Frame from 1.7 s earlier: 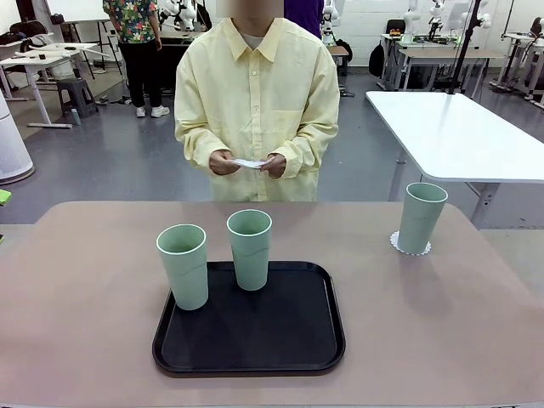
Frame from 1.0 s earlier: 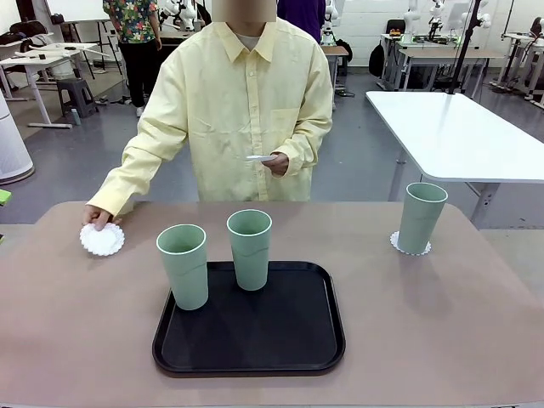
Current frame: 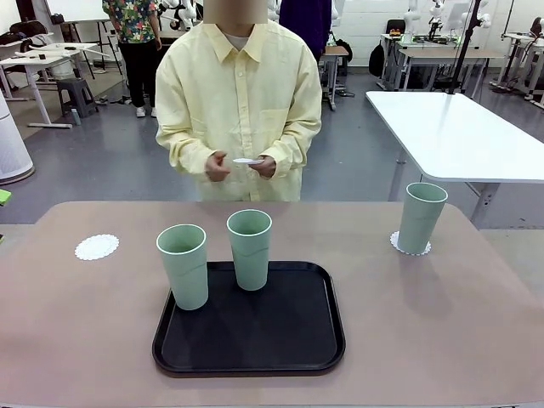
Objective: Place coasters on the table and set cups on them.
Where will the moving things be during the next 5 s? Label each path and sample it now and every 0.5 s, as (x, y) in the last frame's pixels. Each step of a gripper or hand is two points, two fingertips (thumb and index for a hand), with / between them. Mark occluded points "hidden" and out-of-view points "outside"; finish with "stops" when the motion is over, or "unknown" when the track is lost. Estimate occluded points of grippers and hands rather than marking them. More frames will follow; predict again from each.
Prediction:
hand on the left: (224, 154)/(230, 171) (226, 157)/(232, 168) (228, 160)/(234, 166) (234, 159)/(240, 166) (241, 159)/(243, 166) stops
hand on the right: (258, 158)/(250, 166) (252, 159)/(244, 167) (247, 161)/(239, 167) (252, 161)/(246, 167) (257, 161)/(251, 167) stops
robot's left gripper: (7, 203)/(1, 241) (7, 203)/(1, 241) (11, 186)/(2, 209) (41, 187)/(27, 179) (61, 198)/(47, 186) (76, 208)/(70, 193) (105, 240)/(123, 215) (113, 255)/(135, 230) (114, 257)/(137, 231) (105, 271)/(133, 240) (130, 277)/(149, 249)

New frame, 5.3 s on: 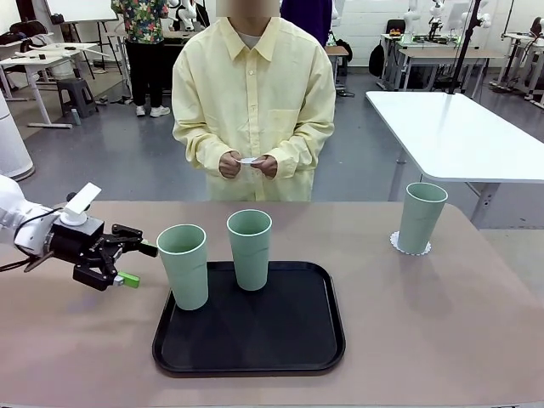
green plastic cup: (184, 265) (184, 265) (184, 265) (186, 266) (188, 266) (190, 266) (192, 265) (194, 264) (196, 264) (198, 264) (145, 231)
robot's left gripper: (139, 283)/(158, 254) (154, 287)/(172, 256) (161, 287)/(179, 256) (168, 289)/(186, 258) (174, 291)/(194, 260) (176, 293)/(196, 262) (185, 292)/(203, 262) (197, 287)/(211, 258) (209, 290)/(218, 271) (205, 293)/(217, 267) (151, 266)/(170, 242)

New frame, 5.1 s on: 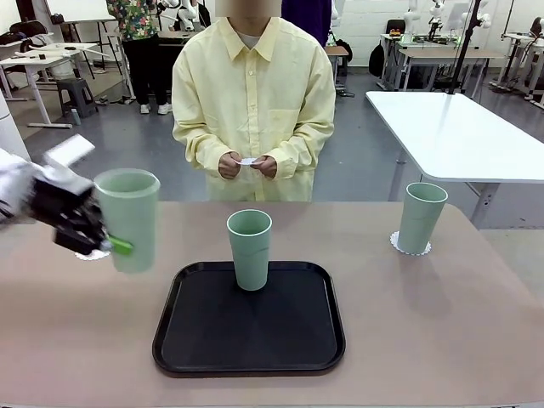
green plastic cup: (129, 218) (111, 200) (86, 184) (53, 175) (49, 170) (52, 173) (62, 185) (79, 202) (83, 210) (84, 214) (84, 216)
robot's left gripper: (133, 251)/(154, 228) (105, 217)/(128, 197) (95, 213)/(116, 193) (60, 196)/(72, 178) (61, 190)/(71, 173) (61, 190)/(71, 174) (77, 209)/(86, 190) (91, 223)/(97, 204) (96, 231)/(103, 213) (95, 233)/(101, 215) (96, 236)/(102, 218)

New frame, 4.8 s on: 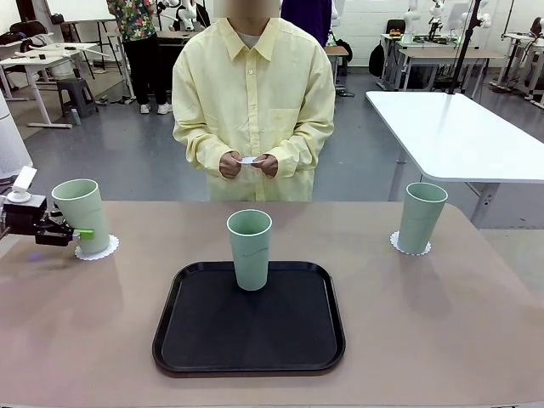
robot's left gripper: (95, 235)/(101, 217) (96, 237)/(103, 219) (95, 240)/(103, 221) (93, 240)/(102, 219) (93, 241)/(101, 220) (90, 243)/(99, 222) (88, 241)/(97, 221) (84, 241)/(93, 221) (80, 244)/(91, 224) (74, 249)/(85, 229) (48, 248)/(58, 228)

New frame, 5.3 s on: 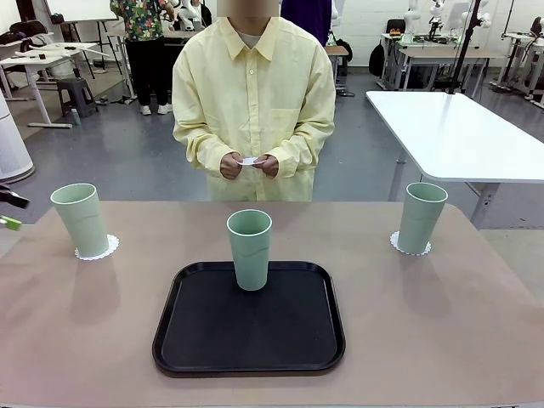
robot's left gripper: (21, 226)/(29, 204) outside/(0, 162) (4, 179)/(4, 151) (12, 223)/(19, 195) (14, 230)/(24, 202) (14, 230)/(23, 202) (18, 225)/(21, 199) (26, 243)/outside (30, 233)/(6, 233) outside outside

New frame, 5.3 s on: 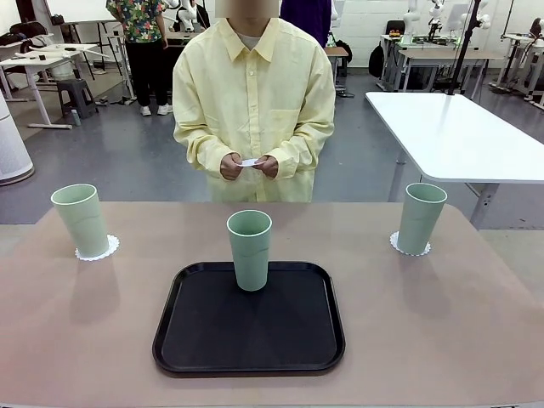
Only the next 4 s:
white paper coaster: (249, 162) (245, 178) (245, 198) (254, 229) stops
hand on the left: (241, 161)/(242, 167) (234, 175)/(235, 182) (232, 193)/(231, 201) (248, 211)/(241, 218) (263, 175)/(259, 182) (254, 178)/(251, 185) (251, 180)/(249, 187) (258, 184)/(258, 192) (263, 180)/(266, 187)
hand on the right: (258, 160)/(253, 167) (261, 165)/(258, 172) (264, 169)/(263, 176) (267, 171)/(265, 178) (263, 173)/(261, 182) (252, 175)/(251, 187) (249, 177)/(248, 189) (254, 180)/(255, 195) (252, 178)/(248, 189)
robot's right gripper: outside outside outside outside outside outside outside outside (508, 177)/(512, 154)

